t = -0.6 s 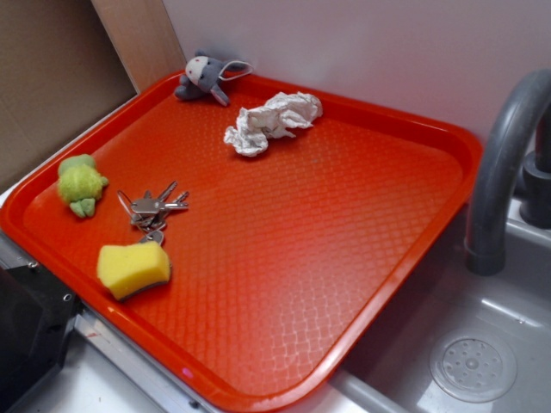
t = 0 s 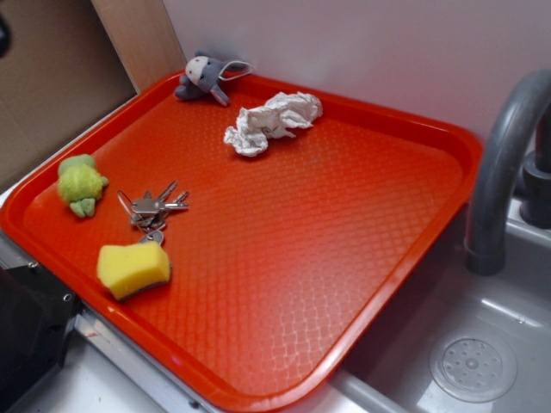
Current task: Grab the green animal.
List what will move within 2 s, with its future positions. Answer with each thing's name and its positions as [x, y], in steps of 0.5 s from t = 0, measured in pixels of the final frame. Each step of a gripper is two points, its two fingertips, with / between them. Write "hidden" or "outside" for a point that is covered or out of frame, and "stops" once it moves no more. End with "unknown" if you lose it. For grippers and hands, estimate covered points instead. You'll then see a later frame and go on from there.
green plush animal: [81, 184] [81, 184] [80, 184] [85, 181] [102, 172]
robot's right gripper: outside [11, 77]/[65, 70] [39, 160]/[95, 161] [64, 182]/[117, 187] [88, 179]/[128, 184]

